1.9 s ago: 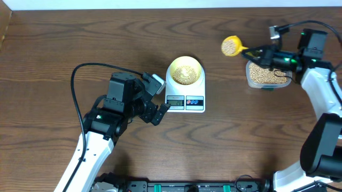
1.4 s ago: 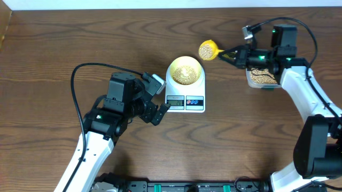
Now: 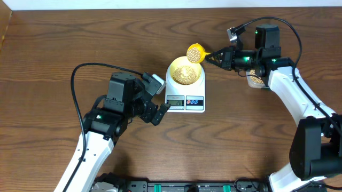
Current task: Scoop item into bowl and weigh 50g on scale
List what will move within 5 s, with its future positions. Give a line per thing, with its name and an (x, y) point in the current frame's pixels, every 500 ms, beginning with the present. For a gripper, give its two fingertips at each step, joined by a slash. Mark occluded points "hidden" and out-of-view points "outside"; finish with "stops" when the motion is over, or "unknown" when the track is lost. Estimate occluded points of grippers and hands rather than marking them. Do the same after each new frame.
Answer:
yellow scoop: (198, 54) (194, 55) (192, 55) (192, 54) (191, 53) (191, 54) (190, 54) stops
robot's right gripper: (206, 58)/(206, 58) (201, 60)/(201, 60) (200, 60)/(200, 60) (201, 59)/(201, 59) (201, 59)/(201, 59) (201, 60)/(201, 60) (199, 61)/(199, 61) stops

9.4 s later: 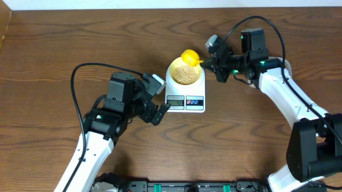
yellow scoop: (192, 58) (192, 58) (192, 58) (192, 59) (193, 59) (193, 57) (198, 51) (207, 44) (217, 37) (238, 29) (245, 44)
robot's right gripper: (202, 64)/(202, 64) (202, 64)/(202, 64) (202, 64)/(202, 64) (202, 65)/(202, 65) (203, 65)/(203, 65) (203, 62)/(203, 62) (204, 63)/(204, 63) (203, 63)/(203, 63) (214, 49)/(214, 49) (243, 37)/(243, 37) (247, 48)/(247, 48)

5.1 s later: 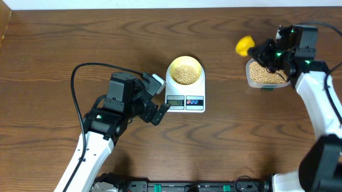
yellow scoop: (246, 47) (263, 67) hidden hidden hidden hidden hidden hidden hidden (244, 51) (223, 45)
robot's right gripper: (250, 51)/(250, 51) (266, 70)/(266, 70) (282, 72)/(282, 72) (269, 73)/(269, 73) (256, 74)/(256, 74) (255, 74)/(255, 74) (267, 76)/(267, 76) (266, 74)/(266, 74) (256, 69)/(256, 69) (243, 58)/(243, 58) (224, 55)/(224, 55)

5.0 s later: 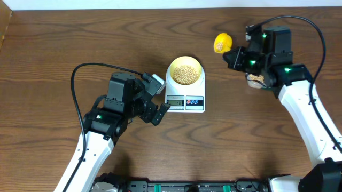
yellow scoop: (223, 45) (209, 43) (196, 47) (190, 50) (188, 50) (185, 55) (186, 58) (189, 60) stops
robot's right gripper: (224, 55)/(224, 55) (211, 54)/(211, 54) (196, 61)/(196, 61) (196, 60)/(196, 60) (195, 61)/(195, 61) (193, 66)/(193, 66) (194, 68)/(194, 68) (197, 70)/(197, 70) stops

